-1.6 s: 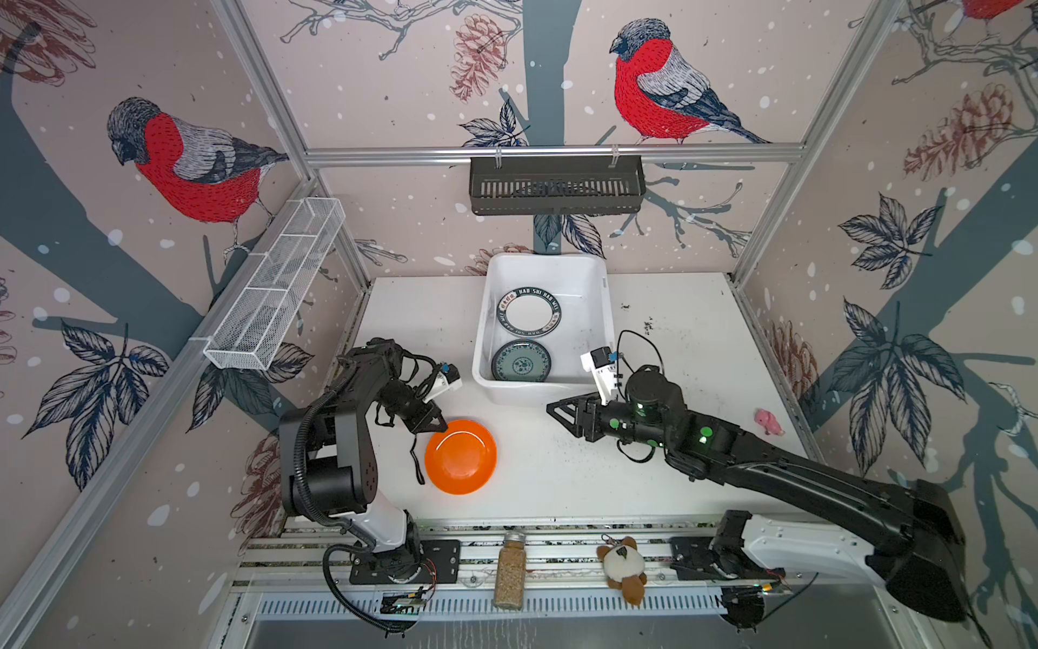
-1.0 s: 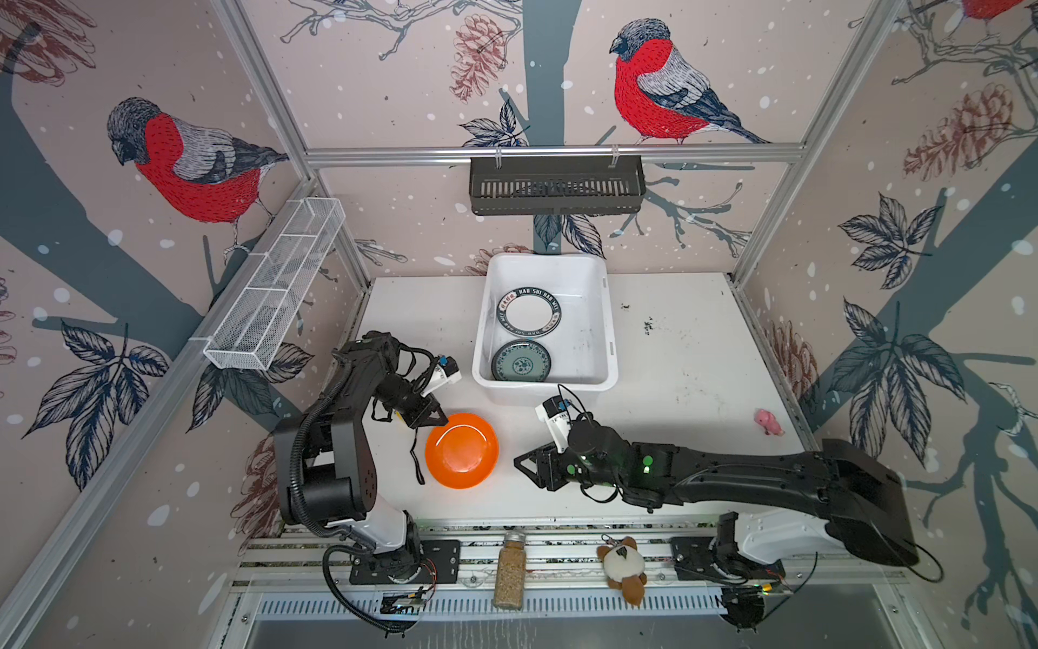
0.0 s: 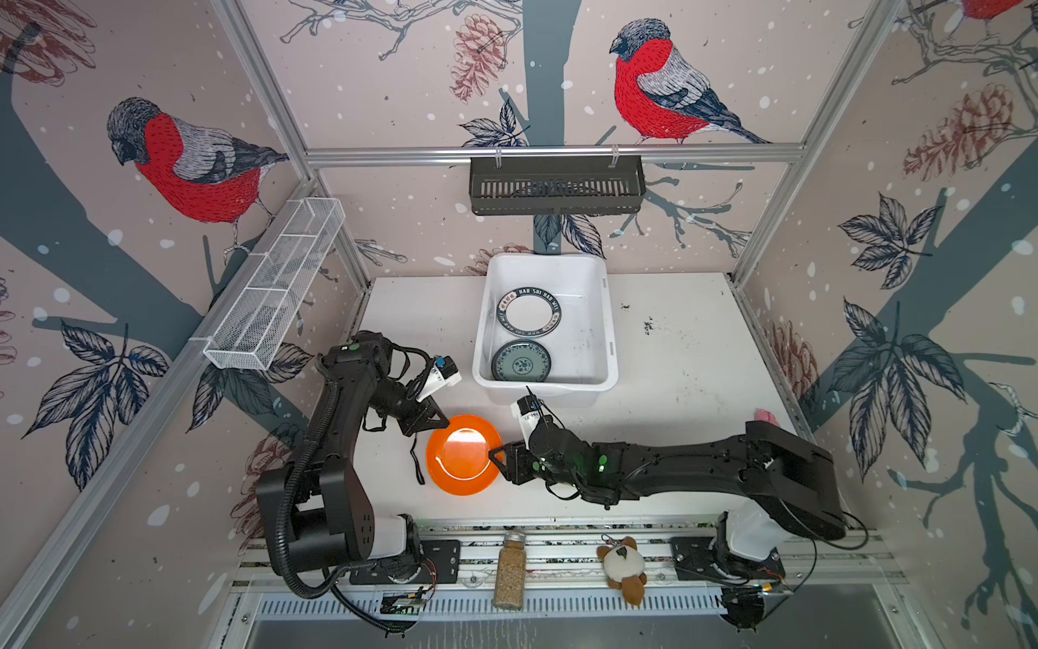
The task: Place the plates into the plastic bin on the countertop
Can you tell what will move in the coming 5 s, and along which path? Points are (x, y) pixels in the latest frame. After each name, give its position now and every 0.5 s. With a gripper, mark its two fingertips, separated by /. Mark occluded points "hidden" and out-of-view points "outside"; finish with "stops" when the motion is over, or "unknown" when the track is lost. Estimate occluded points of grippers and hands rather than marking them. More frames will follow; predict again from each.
orange plate: (464, 454) (464, 456) (464, 458) (465, 452) (493, 406) (561, 311) (570, 286) (562, 292) (549, 317) (542, 337) (536, 352)
robot's left gripper: (446, 424)/(447, 425) (446, 425)/(447, 427) (447, 424)/(448, 426) (445, 416)/(452, 431) (438, 382)/(455, 411) (403, 308)/(439, 332) (384, 283)/(426, 299) (381, 272)/(425, 286) (383, 278)/(427, 289) stops
robot's right gripper: (490, 454)/(504, 449) (491, 449)/(498, 447) (490, 448)/(492, 447) (490, 445)/(492, 444) (513, 413)/(515, 413) (592, 309)/(593, 309) (595, 278)/(597, 279) (585, 288)/(586, 289) (569, 311)/(571, 311) (559, 336)/(560, 336) (554, 343)/(556, 344)

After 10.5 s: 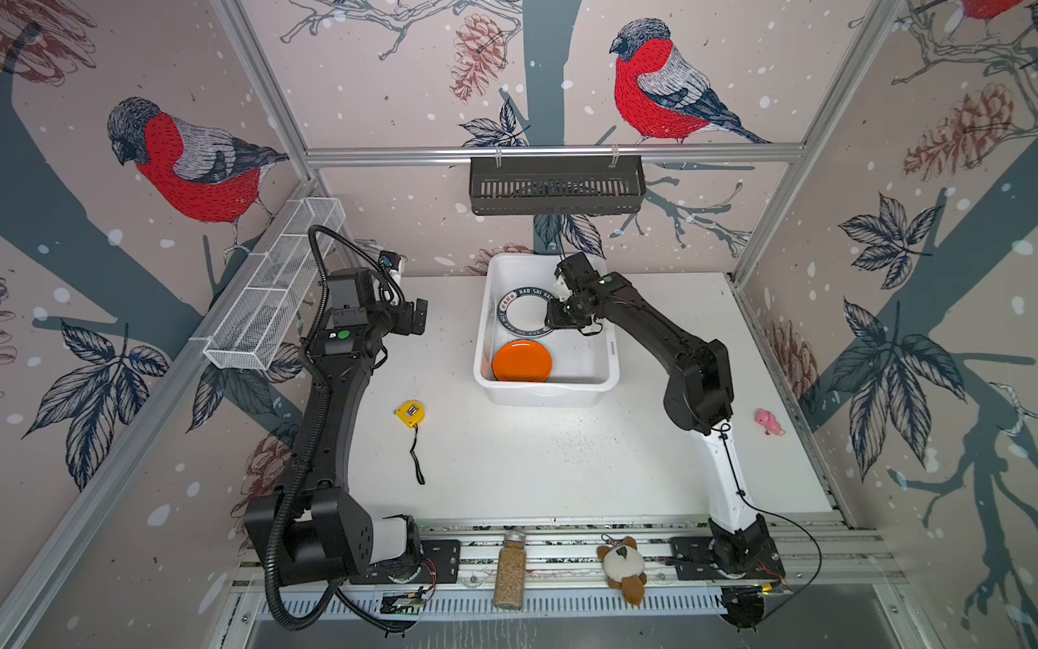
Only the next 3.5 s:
robot's left gripper: (381, 296)/(425, 304) (375, 307)/(419, 307) (373, 311)/(416, 306) (379, 331)/(421, 326) (397, 386)/(436, 383) (394, 383)/(434, 379) (399, 365)/(439, 364) (405, 363)/(444, 364)
robot's right gripper: (545, 323)/(559, 323) (576, 249)/(597, 251) (618, 275)/(657, 281) (655, 308)/(694, 317) (690, 352)/(730, 366) (703, 371)/(745, 387) (703, 368)/(744, 382) (699, 360)/(740, 373)

